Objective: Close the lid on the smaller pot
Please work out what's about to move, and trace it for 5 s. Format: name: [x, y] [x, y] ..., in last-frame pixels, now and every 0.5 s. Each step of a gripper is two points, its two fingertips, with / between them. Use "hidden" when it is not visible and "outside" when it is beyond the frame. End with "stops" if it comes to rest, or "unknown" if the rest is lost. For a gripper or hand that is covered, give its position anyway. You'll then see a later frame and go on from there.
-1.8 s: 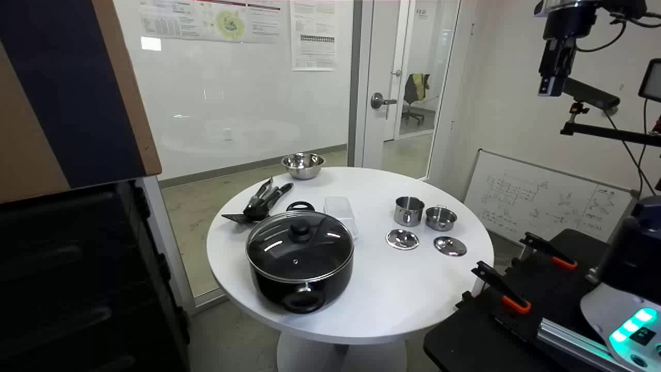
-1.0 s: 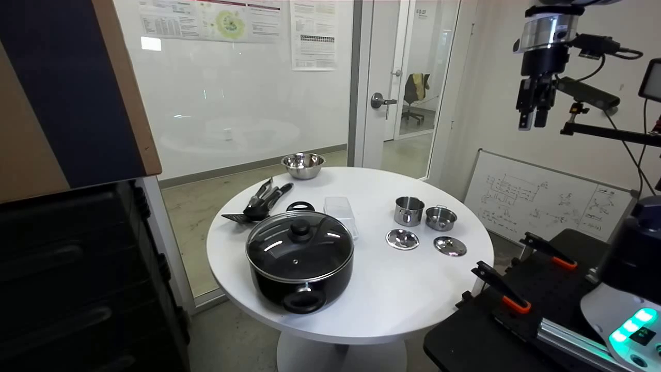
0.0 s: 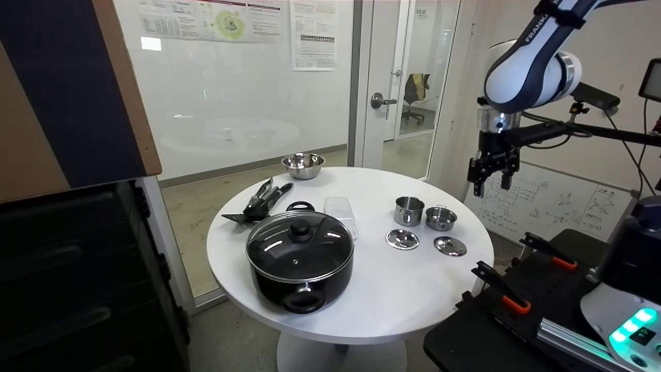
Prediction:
gripper: [504, 188]/[479, 197] [496, 201]/[472, 210] [497, 206]/[472, 215] [488, 216]/[465, 227] [479, 222]/[456, 233] [468, 229]/[445, 239] [462, 233]/[439, 242] [460, 234]/[436, 243] [461, 236]/[437, 244] [458, 241]/[444, 245] [458, 241]/[446, 244]

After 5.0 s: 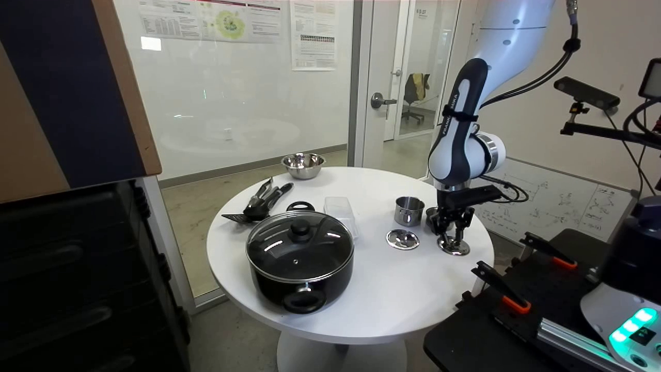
small round steel lid: [453, 246] [451, 245] [454, 241] [456, 232] [457, 207] [457, 197] [452, 200] [447, 206] [442, 212] stops
gripper: [458, 241]/[446, 244] [454, 240]/[448, 242] [453, 241]/[447, 242] [458, 228]/[452, 229] [460, 201]/[454, 201] [462, 192]/[455, 191] [456, 197]/[450, 196] [450, 202]/[444, 202] [445, 207]/[438, 207] stops

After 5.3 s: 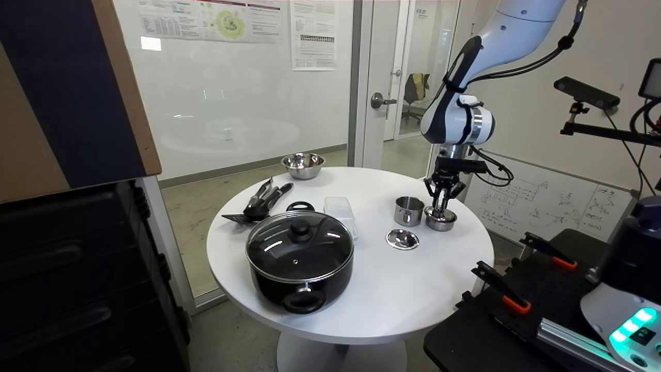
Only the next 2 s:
gripper: [443, 210]/[436, 209] [443, 211]/[437, 210] [448, 213]/[440, 212] [458, 207]/[435, 204] [464, 202]/[437, 198]

